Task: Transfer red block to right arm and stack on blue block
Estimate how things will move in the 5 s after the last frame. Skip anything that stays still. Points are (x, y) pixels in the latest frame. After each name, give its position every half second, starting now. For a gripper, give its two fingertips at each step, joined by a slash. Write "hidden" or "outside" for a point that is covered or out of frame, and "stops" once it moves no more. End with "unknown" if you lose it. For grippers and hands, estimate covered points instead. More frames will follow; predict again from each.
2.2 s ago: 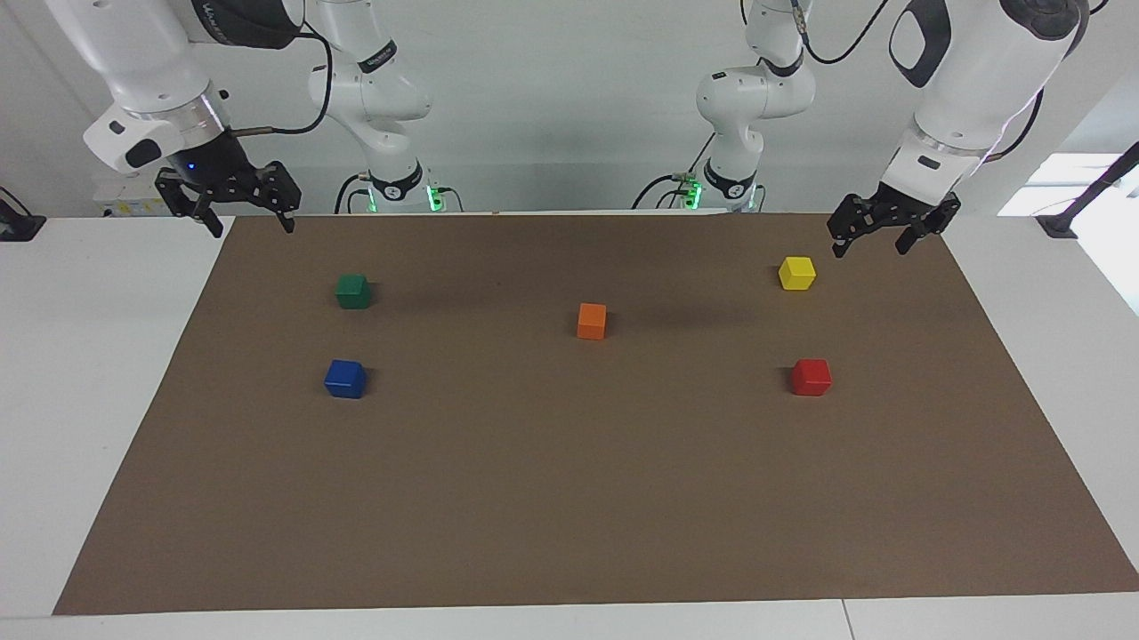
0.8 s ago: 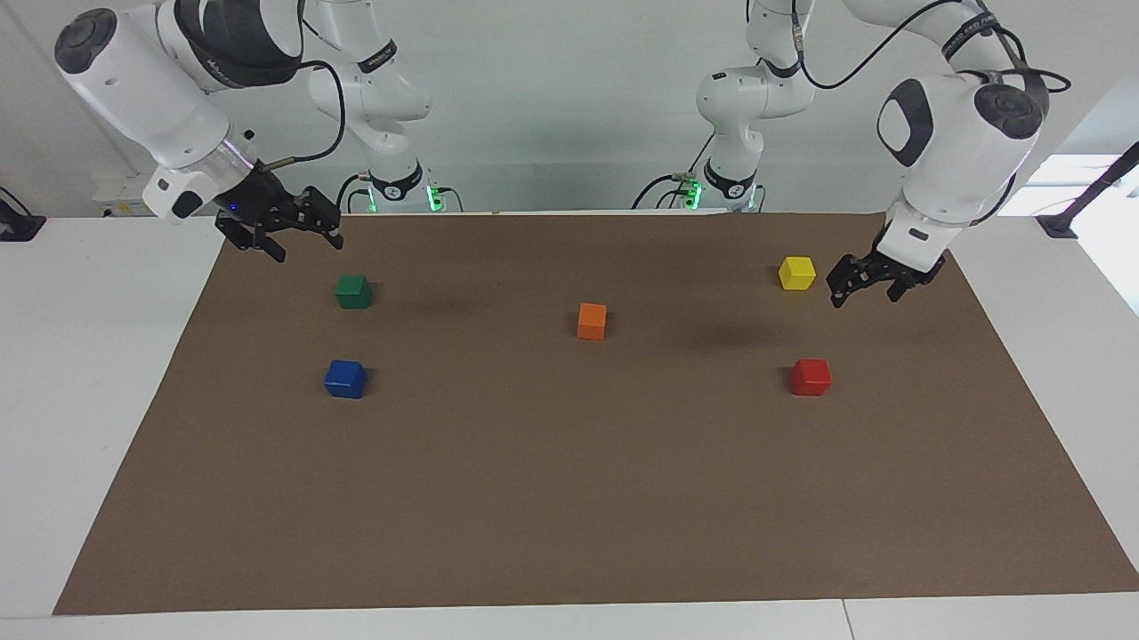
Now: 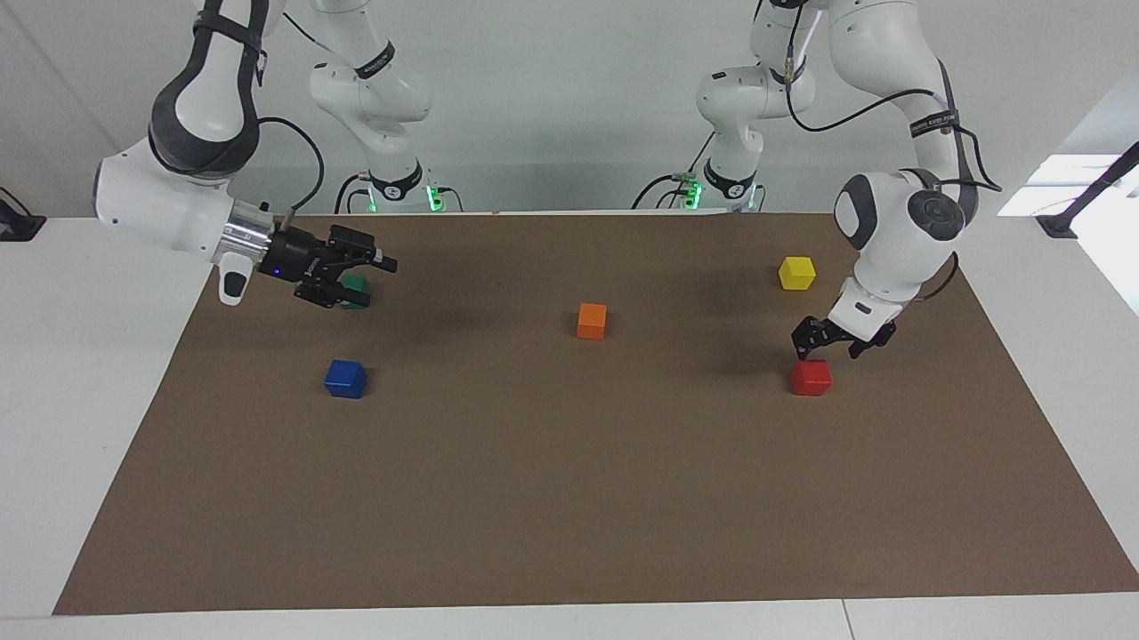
red block: (812, 377) (812, 377) (809, 376) (794, 354) (747, 279) (678, 241) (620, 236) (600, 240) (584, 250) (577, 256) (575, 257)
robot's left gripper: (803, 357)/(851, 355) (792, 377)/(838, 375) (795, 381)/(822, 379) (781, 363)/(801, 354) (732, 279)/(743, 262) (677, 257)/(677, 232) (618, 253)/(612, 224) (600, 259)/(588, 230) (584, 273)/(574, 245) (578, 276)/(567, 248) (590, 280)/(574, 241)
robot's right gripper: (369, 300)/(395, 269) (409, 304)/(420, 265) (470, 326)/(469, 287) (515, 309)/(497, 267) (542, 285)/(511, 250) (565, 270)/(524, 248) (585, 259)/(543, 243) (596, 264)/(556, 248) (605, 268)/(567, 250) (606, 264)/(584, 254) (606, 265)/(584, 254)

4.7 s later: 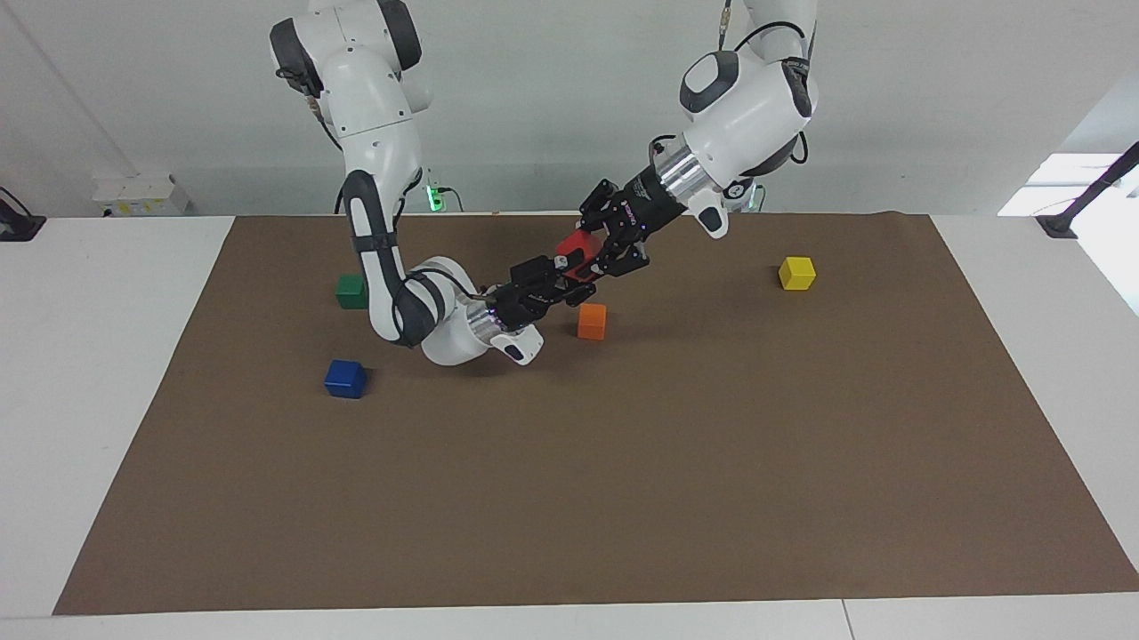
red block: (577, 256) (574, 257) (571, 258) (502, 266) (428, 279) (361, 295) (337, 329) (334, 355) (331, 361) stops
robot's left gripper: (578, 276)/(568, 248) (631, 284)/(606, 236) (738, 306)/(720, 265) (839, 311)/(839, 277) (850, 293)/(890, 273) (865, 276)/(921, 265) (838, 265)/(894, 256) (845, 263)/(902, 255) (843, 269)/(901, 262) (833, 267)/(888, 262) (830, 266)/(886, 260)
robot's right gripper: (606, 264)/(584, 254) (606, 269)/(585, 258) (595, 271)/(582, 253) (523, 278)/(524, 256) (431, 287)/(448, 266) (345, 314)/(375, 305) (320, 345)/(352, 344) (325, 370)/(355, 369) (319, 375)/(349, 375) (320, 377)/(350, 378) (309, 376)/(350, 378)

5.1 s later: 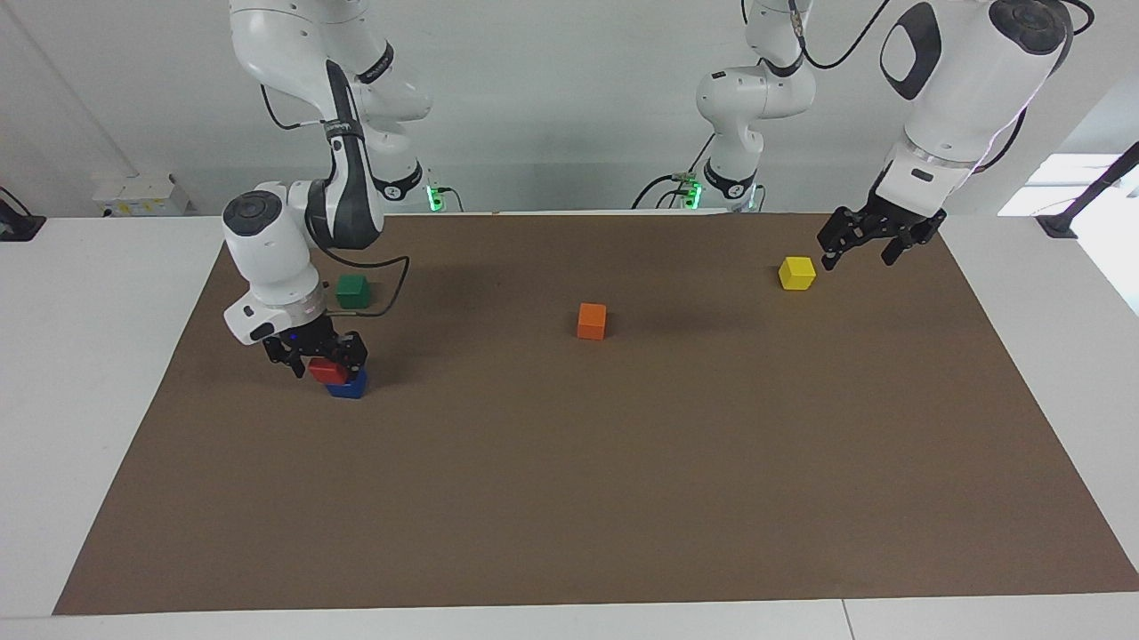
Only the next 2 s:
robot's right gripper: (303, 374)/(352, 377) (293, 365)/(345, 368) (264, 330)/(324, 331) (239, 260)/(304, 259) (228, 224)/(293, 223)

